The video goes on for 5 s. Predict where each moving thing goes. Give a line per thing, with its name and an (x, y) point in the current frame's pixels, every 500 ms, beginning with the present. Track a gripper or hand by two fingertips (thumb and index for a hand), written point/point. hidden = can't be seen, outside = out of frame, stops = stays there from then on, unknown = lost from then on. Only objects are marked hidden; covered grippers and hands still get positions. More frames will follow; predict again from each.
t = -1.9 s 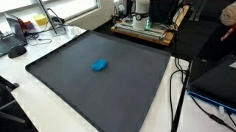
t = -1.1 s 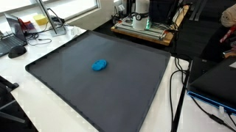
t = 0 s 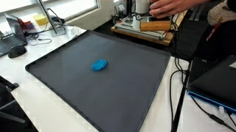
wooden roller: (156, 20) (153, 14) (153, 12) (151, 12) (142, 14) (109, 10) (103, 14) (98, 18) (93, 22) (93, 41) (94, 50)
white VR controller: hidden hidden hidden hidden (198, 3) (179, 19) hidden hidden hidden hidden hidden
human hand on the right: (152, 1)/(149, 7) (150, 0)/(147, 5) (152, 0)/(148, 3) (151, 0)/(146, 2) (213, 35)/(206, 40) outside outside outside outside outside outside
human hand on the left: outside outside outside outside (195, 0)/(188, 4) (181, 15)/(174, 22) outside outside outside outside outside
gripper: outside outside outside outside outside outside outside outside outside (85, 17)/(91, 22) (90, 31)/(94, 38)

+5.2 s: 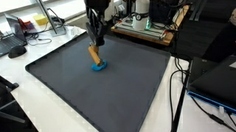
wooden roller: (95, 52) (100, 49) (102, 54) (104, 58) (101, 61) (99, 63) (98, 66) (97, 68) (94, 62) (91, 54) (88, 45)
gripper: (93, 31)/(97, 39) (102, 29)/(107, 37) (104, 36)/(110, 45) (110, 45)/(116, 53) (108, 47)/(114, 56) (107, 53)/(113, 63) (108, 58)/(115, 66) (100, 52)/(108, 61) (83, 36)/(92, 43) (77, 22)/(84, 27) (79, 23)/(86, 28)

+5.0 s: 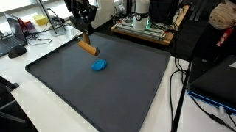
wooden roller: (88, 45) (81, 48) (80, 51) (81, 50) (82, 49) (83, 49) (83, 50) (83, 51) (82, 51) (81, 52) (80, 53)
gripper: (79, 23)/(86, 28) (68, 25)/(75, 30) (68, 29)/(73, 31) (68, 30)/(72, 30) (70, 31)/(72, 30) (73, 32)/(73, 31) (73, 34)/(72, 34) (75, 35)/(72, 35) (75, 34)/(71, 35) (75, 35)/(71, 36) (74, 37)/(70, 38)

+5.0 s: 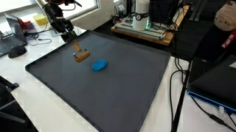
wooden roller: (80, 53) (83, 51) (82, 51) (79, 55) (78, 56) (78, 56) (79, 55) (83, 54) (93, 51) (100, 49) (101, 50)
white VR controller: hidden (199, 0) (202, 3) (206, 7) hidden hidden hidden hidden hidden hidden hidden
human hand on the left: outside outside (203, 1)/(205, 9) (205, 3)/(208, 14) outside outside outside outside outside outside outside
gripper: (74, 37)/(70, 38) (75, 35)/(71, 38) (74, 38)/(69, 40) (71, 41)/(66, 44) (71, 44)/(66, 48) (69, 42)/(64, 46) (70, 38)/(66, 43) (75, 36)/(71, 41) (88, 32)/(85, 37) (95, 29)/(93, 33) (96, 30)/(95, 34)

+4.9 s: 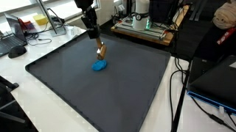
wooden roller: (101, 49) (99, 52) (99, 56) (99, 60) (98, 60) (97, 60) (97, 60) (96, 60) stops
white VR controller: hidden hidden hidden (230, 3) (222, 6) (216, 8) (211, 9) (210, 11) (208, 12) (207, 13) (206, 13)
human hand on the left: outside outside outside (228, 1)/(222, 8) (219, 4)/(211, 11) (214, 5)/(205, 13) (212, 7)/(201, 14) (211, 9)/(200, 16) (209, 11)/(199, 18) (207, 12)/(198, 19) (206, 13)/(197, 22)
gripper: (96, 30)/(94, 34) (95, 32)/(93, 36) (94, 38)/(91, 43) (93, 43)/(90, 48) (92, 44)/(88, 49) (90, 44)/(87, 49) (90, 43)/(86, 49) (89, 43)/(85, 49) stops

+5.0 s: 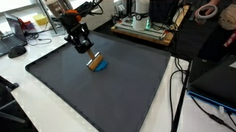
wooden roller: (94, 60) (94, 60) (93, 60) (92, 60) (91, 60) (88, 58) (78, 55) (75, 54) (77, 45) (78, 38) (82, 36)
white VR controller: (206, 13) (205, 13) (205, 14) (203, 14) (201, 14) (199, 14) (202, 10) hidden hidden hidden hidden
human hand on the left: (206, 13)/(197, 22) (205, 13)/(196, 22) (205, 14)/(196, 23) (203, 14)/(194, 23) (201, 14)/(192, 23) (199, 13)/(191, 23) (201, 7)/(194, 17) outside outside outside outside
gripper: (88, 43)/(83, 49) (87, 43)/(82, 48) (87, 43)/(82, 48) (87, 43)/(82, 48) (86, 43)/(81, 48) (84, 43)/(79, 48) (76, 41)/(70, 45) (75, 40)/(69, 44) (83, 35)/(77, 38) (81, 19)/(76, 23) (82, 12)/(80, 16)

